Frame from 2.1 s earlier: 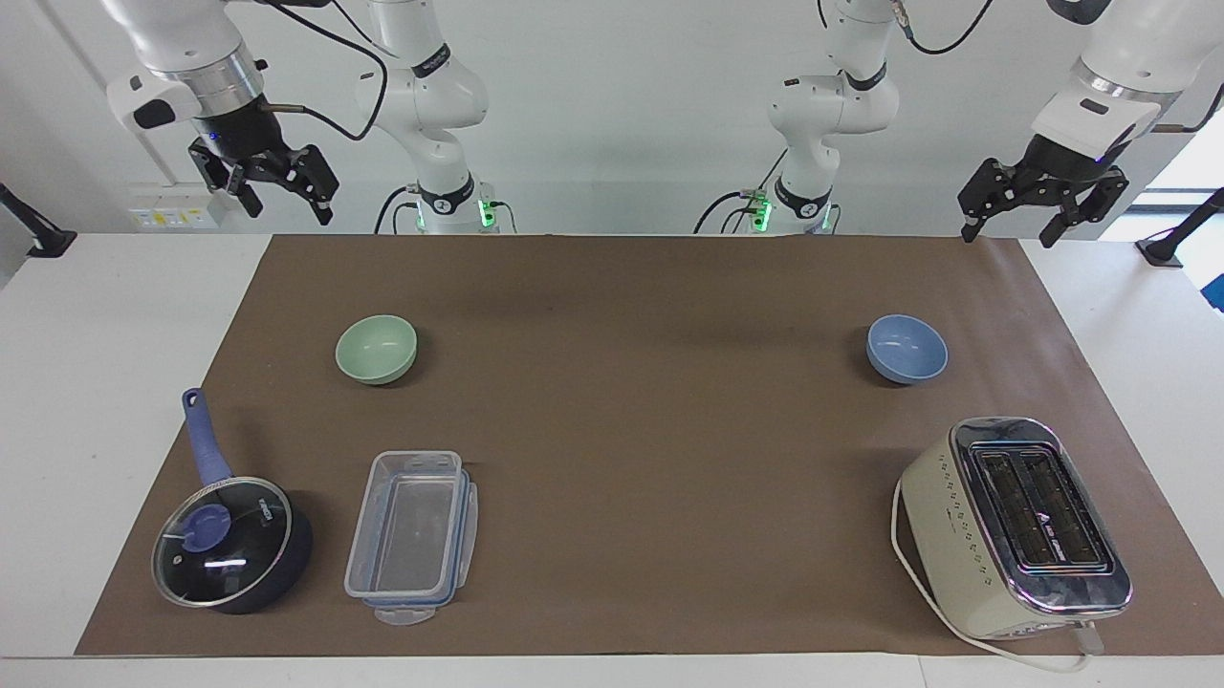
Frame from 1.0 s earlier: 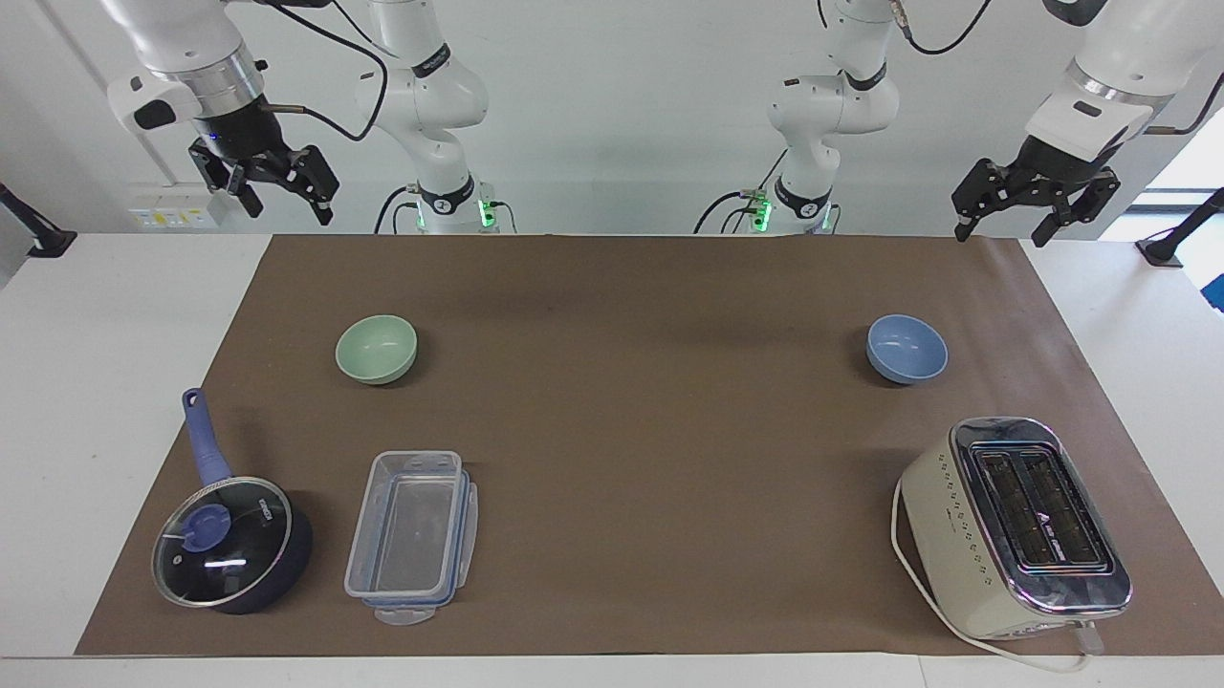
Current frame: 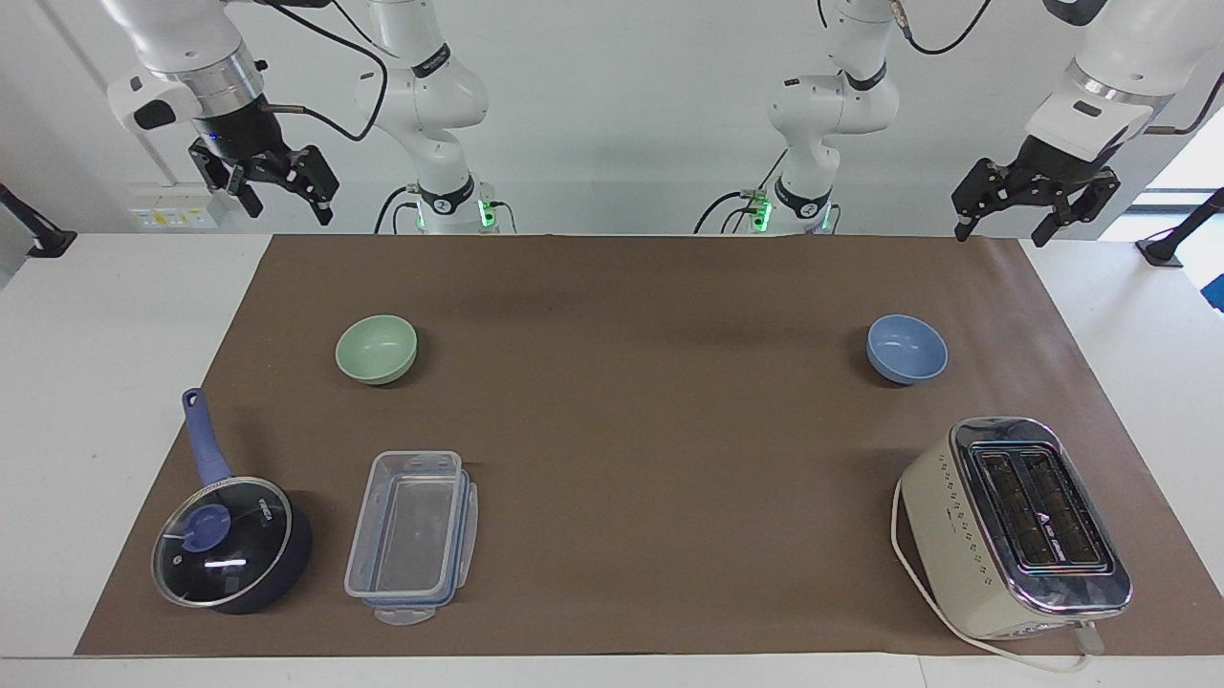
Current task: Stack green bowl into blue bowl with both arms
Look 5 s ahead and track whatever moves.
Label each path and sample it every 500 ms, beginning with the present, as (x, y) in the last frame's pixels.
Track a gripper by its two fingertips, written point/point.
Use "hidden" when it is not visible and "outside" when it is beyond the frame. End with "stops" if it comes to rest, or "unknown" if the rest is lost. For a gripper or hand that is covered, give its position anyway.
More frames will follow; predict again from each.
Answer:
robot's left gripper: (966, 236)/(1037, 240) (966, 236)/(1037, 240) (966, 236)/(1037, 240) (966, 236)/(1037, 240) (966, 236)/(1037, 240) (966, 236)/(1037, 240) (966, 236)/(1037, 240) (962, 235)/(1033, 239) (961, 242)/(1030, 246) (987, 273)/(1049, 279) (970, 314)/(1023, 322)

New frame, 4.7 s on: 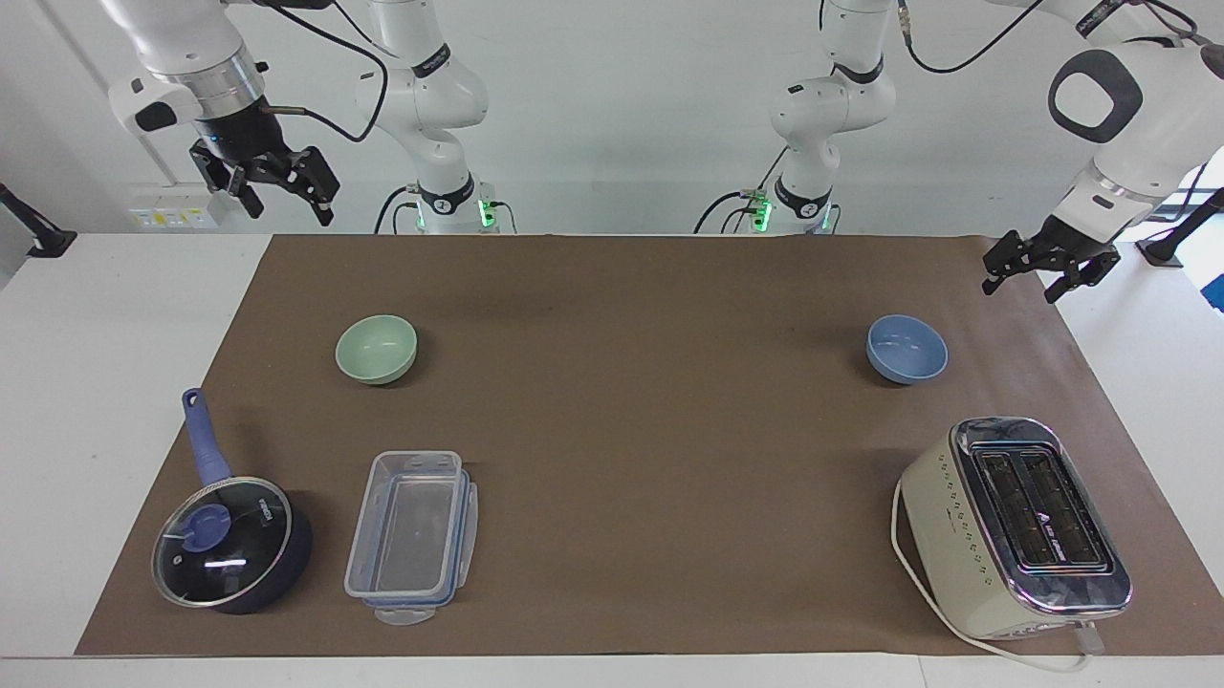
blue bowl: (906, 350) (906, 350) (906, 350) (906, 350) (910, 351) (896, 334) (823, 329) (688, 327) (625, 328) (605, 334) (599, 341)
robot's left gripper: (991, 292)/(1049, 298) (951, 327)/(1001, 336) (933, 343)/(980, 352) (933, 358)/(954, 362) (942, 361)/(944, 361) (931, 344)/(933, 345) (860, 339)/(862, 339) (723, 335)/(725, 336) (641, 337)/(643, 338) (632, 343)/(634, 343) (621, 341)/(640, 344)

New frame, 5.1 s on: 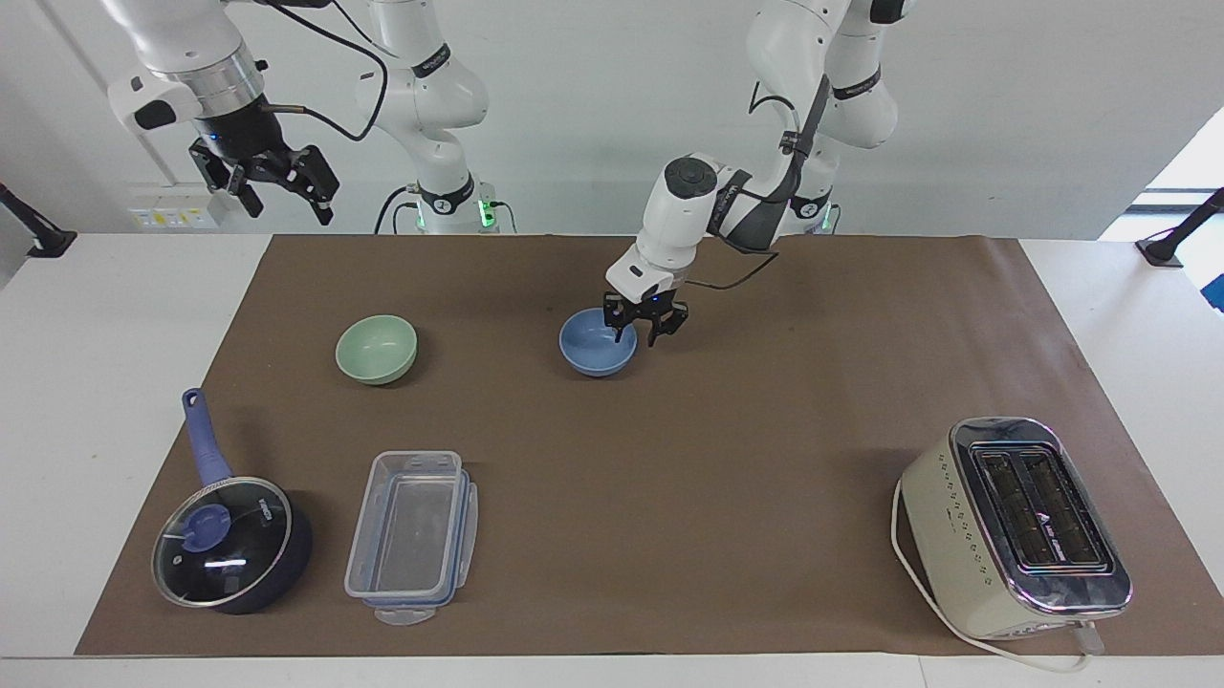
green bowl: (377, 350) (377, 350) (377, 350) (377, 350) (377, 350) (377, 350) (379, 352) (376, 349) (411, 337) (508, 330) (589, 328)
robot's left gripper: (617, 341)/(645, 344) (646, 333)/(697, 341) (802, 293)/(862, 303) (935, 264)/(1006, 273) (975, 242)/(1049, 249) (966, 242)/(1038, 251) stops
robot's right gripper: (260, 212)/(325, 219) (259, 223)/(324, 230) (275, 291)/(337, 293) (297, 339)/(354, 339) (311, 356)/(364, 352) (314, 359)/(365, 352) (338, 361)/(351, 360) (337, 357)/(340, 357) (370, 343)/(373, 343) (490, 332)/(493, 331) (541, 332)/(544, 332)

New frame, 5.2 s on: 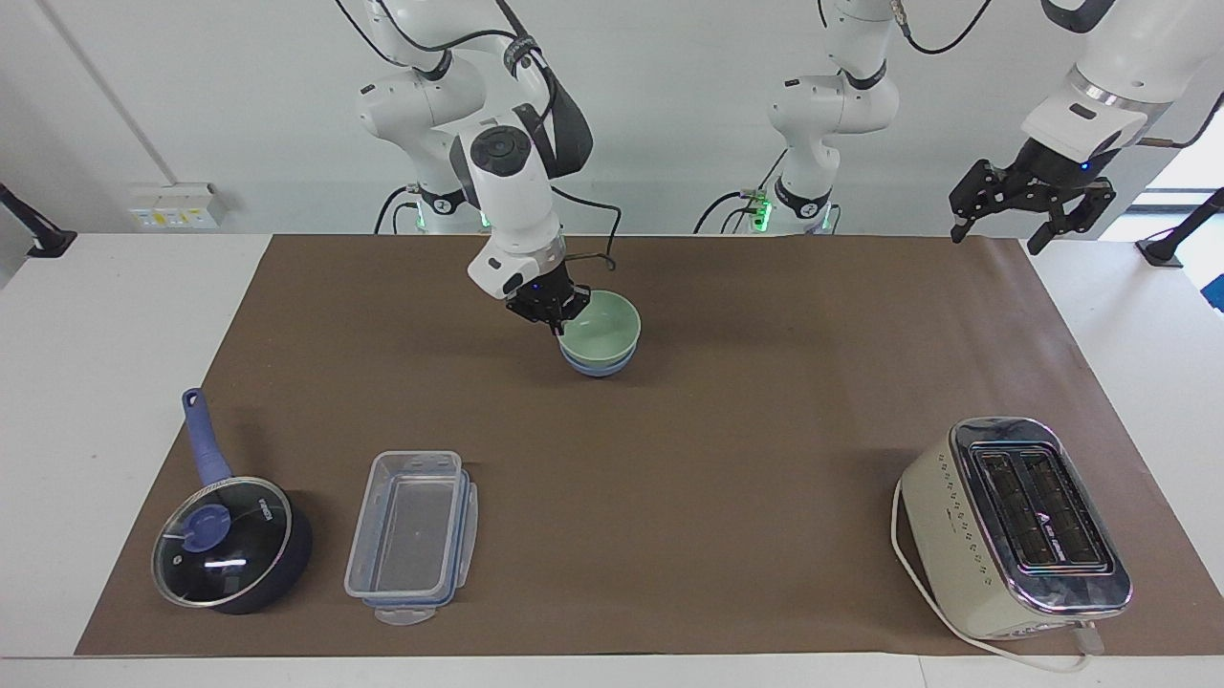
robot's right gripper: (558, 332)/(560, 332) (556, 335)/(559, 335) (559, 338)/(562, 338) (560, 336)/(563, 336) (560, 335)/(562, 335) (559, 335)/(562, 334) (558, 336)/(563, 335) (550, 337)/(573, 336) (490, 338)/(545, 338) (399, 300)/(458, 306) (335, 287)/(394, 295)

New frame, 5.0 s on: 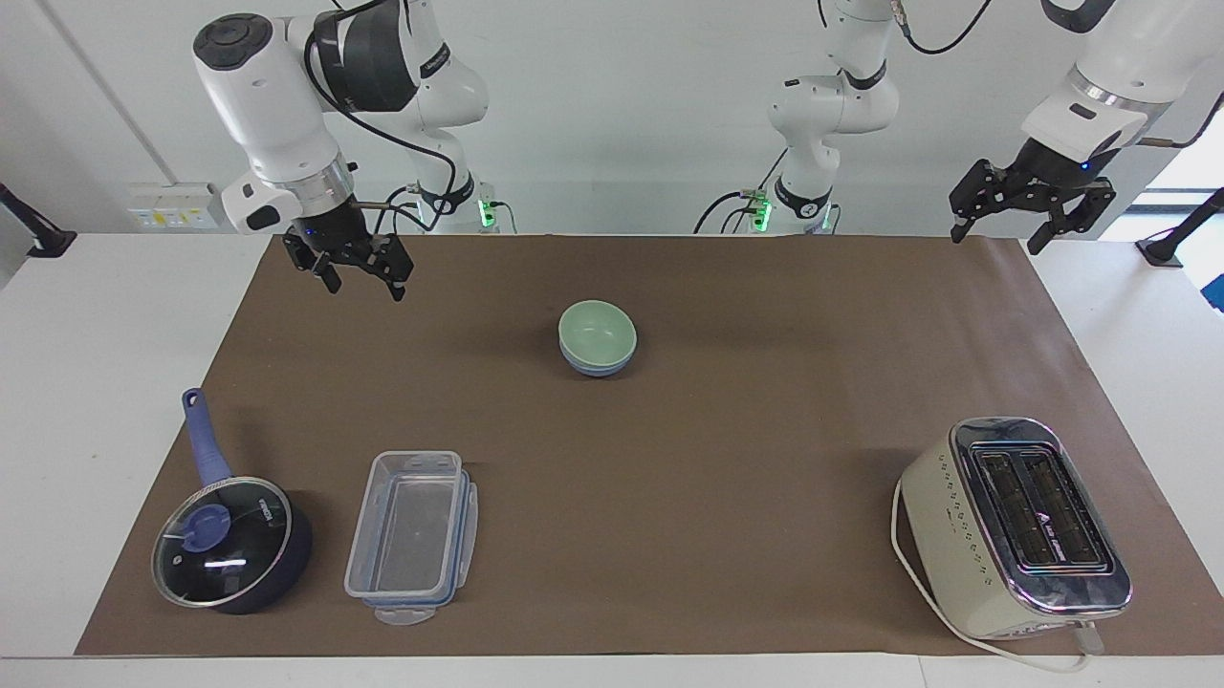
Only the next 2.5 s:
robot's right gripper: (338, 288)/(398, 296) (292, 245)/(357, 254) (268, 225)/(334, 233) (266, 209)/(333, 216) stops

